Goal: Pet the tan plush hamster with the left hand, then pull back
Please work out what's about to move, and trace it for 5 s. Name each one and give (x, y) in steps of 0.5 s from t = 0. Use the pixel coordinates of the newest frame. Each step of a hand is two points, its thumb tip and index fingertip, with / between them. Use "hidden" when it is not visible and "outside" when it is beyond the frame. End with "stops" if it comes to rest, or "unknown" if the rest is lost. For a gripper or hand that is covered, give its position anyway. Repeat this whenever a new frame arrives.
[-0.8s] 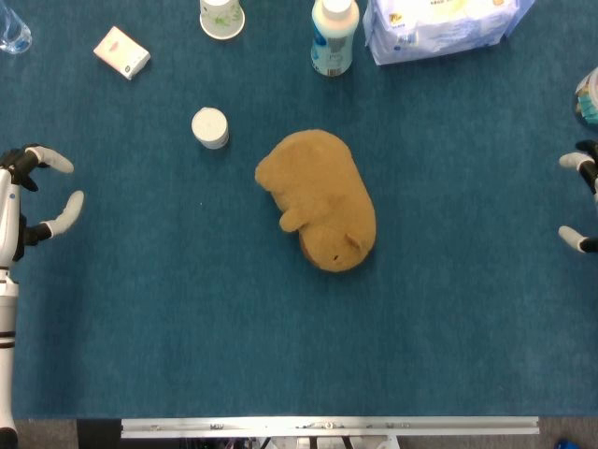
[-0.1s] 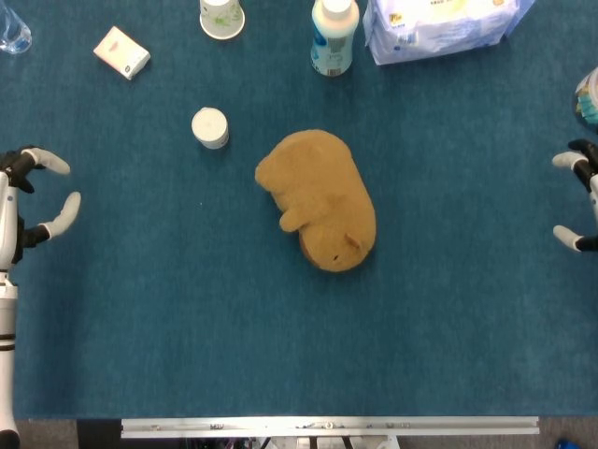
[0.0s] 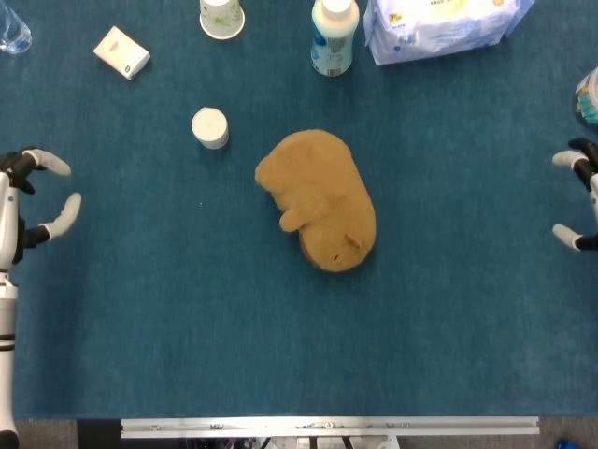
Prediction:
left robot hand: (77, 195)/(68, 172) (84, 200)/(77, 178) (165, 215)/(167, 187) (244, 235)/(257, 202) (302, 257)/(329, 225) (327, 265)/(357, 233) (342, 267)/(370, 236) (346, 263)/(368, 237) (350, 258)/(367, 238) (356, 254)/(370, 236) (354, 246)/(360, 238)
right robot hand: (555, 228)/(554, 160) (551, 228)/(549, 160) (569, 202)/(567, 130) (581, 185)/(578, 109) outside outside outside outside outside outside outside

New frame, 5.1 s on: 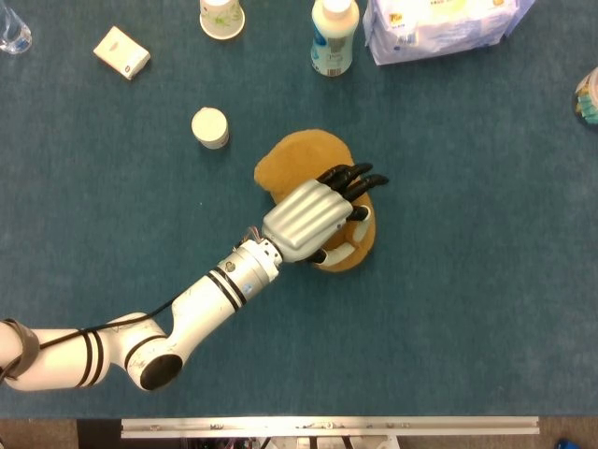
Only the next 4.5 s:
left robot hand: (352, 246)/(357, 239) (355, 249)/(389, 216) (355, 248)/(365, 239) (357, 252)/(373, 237) (358, 253)/(386, 226) (357, 250)/(364, 242) (353, 253)/(364, 235) (326, 254)/(367, 192) (236, 229)/(255, 177) (112, 223)/(119, 171)

